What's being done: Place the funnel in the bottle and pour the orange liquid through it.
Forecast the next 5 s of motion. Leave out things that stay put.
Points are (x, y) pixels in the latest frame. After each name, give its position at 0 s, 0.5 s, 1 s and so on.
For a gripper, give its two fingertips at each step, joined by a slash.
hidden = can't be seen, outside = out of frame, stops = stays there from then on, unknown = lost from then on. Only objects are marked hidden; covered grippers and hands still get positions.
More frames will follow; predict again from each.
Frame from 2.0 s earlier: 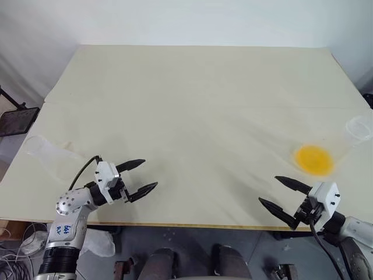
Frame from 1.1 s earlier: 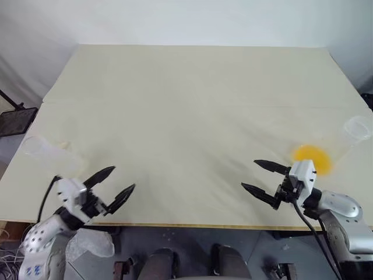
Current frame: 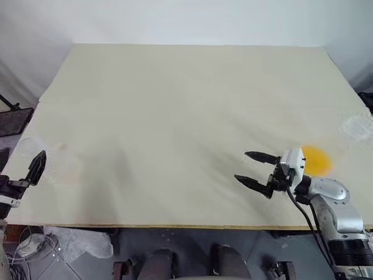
frosted plastic conical bottle: (55, 159) (49, 161) (112, 150) (174, 140) (211, 140) (208, 146) stops
left gripper: (9, 148)/(44, 150) (29, 145)/(57, 147) (102, 133)/(121, 141) (175, 121)/(186, 135) (220, 120)/(225, 137) (215, 124)/(221, 145) (207, 122)/(211, 146) (146, 119)/(157, 140) (60, 164)/(84, 174) (54, 161)/(78, 168) (47, 158)/(71, 161)
right gripper: (244, 153)/(234, 175) (245, 153)/(234, 174) (259, 158)/(244, 180) (272, 163)/(254, 185) (281, 168)/(260, 189) (282, 165)/(260, 186) (282, 159)/(261, 181) (277, 156)/(259, 179) (265, 157)/(252, 181) (265, 162)/(252, 186) (266, 166)/(253, 192)

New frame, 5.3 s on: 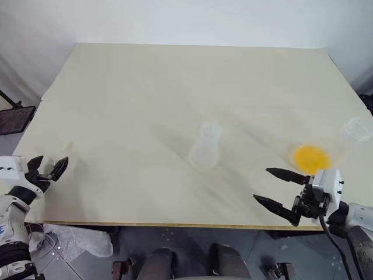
small clear funnel: (57, 150) (62, 149) (82, 139) (124, 115) (169, 95) (192, 105) (207, 111) (209, 115) (211, 120) (213, 124) (213, 124)
left gripper: (43, 156)/(68, 157) (59, 151)/(78, 151) (88, 140)/(96, 141) (130, 118)/(133, 121) (169, 100)/(171, 104) (188, 105)/(189, 109) (200, 109)/(201, 113) (202, 113)/(202, 117) (203, 116)/(203, 120) (207, 119)/(206, 123) (218, 103)/(204, 126)
right gripper: (266, 169)/(253, 195) (268, 170)/(254, 195) (269, 168)/(255, 193) (272, 165)/(256, 190) (274, 162)/(257, 188) (274, 163)/(255, 188) (273, 162)/(254, 188) (273, 158)/(254, 184) (274, 152)/(255, 177) (274, 148)/(255, 173) (274, 148)/(255, 173)

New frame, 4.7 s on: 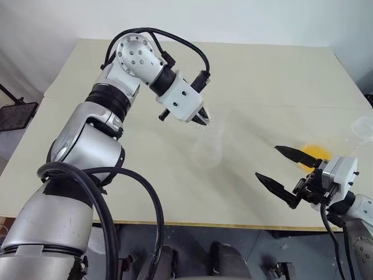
large clear conical flask: (330, 148) (330, 148) (330, 148) (330, 148) (330, 148) (332, 148) (339, 146) (307, 115) (279, 107) (267, 93) (269, 83)
left gripper: (209, 120)/(207, 125) (224, 93)/(202, 126) (183, 107)/(182, 138) (173, 141)/(176, 166) (180, 143)/(182, 171) (181, 142)/(186, 170) (180, 141)/(185, 169) (178, 132)/(182, 158) (174, 123)/(177, 148) (173, 129)/(173, 155) (174, 128)/(174, 155)
right gripper: (274, 147)/(255, 173) (274, 149)/(255, 174) (309, 152)/(277, 170) (363, 162)/(320, 164) (372, 143)/(338, 145) (372, 128)/(339, 129) (371, 120)/(341, 124) (330, 89)/(300, 94) (283, 79)/(259, 98) (250, 76)/(238, 104) (241, 75)/(236, 106)

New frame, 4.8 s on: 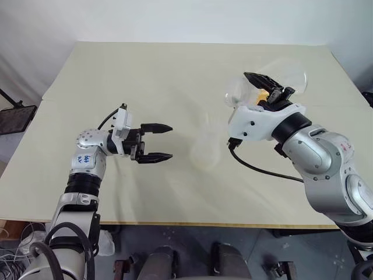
large clear conical flask: (270, 83) (267, 82) (265, 80) (263, 78) (261, 76) (258, 72) (257, 70) (255, 66) (258, 65) (268, 79) (282, 102)
left gripper: (173, 129)/(173, 156) (174, 126)/(176, 153) (175, 125)/(177, 152) (175, 125)/(177, 152) (175, 125)/(177, 152) (176, 125)/(178, 152) (177, 125)/(178, 152) (178, 124)/(180, 151) (178, 125)/(180, 152) (179, 128)/(181, 156) (180, 130)/(182, 158)
right gripper: (244, 73)/(239, 103) (236, 78)/(233, 109) (231, 83)/(229, 113) (227, 86)/(228, 114) (224, 88)/(226, 114) (221, 88)/(225, 114) (220, 88)/(225, 113) (218, 87)/(224, 111) (221, 86)/(227, 110) (257, 69)/(242, 90) (293, 77)/(267, 89)

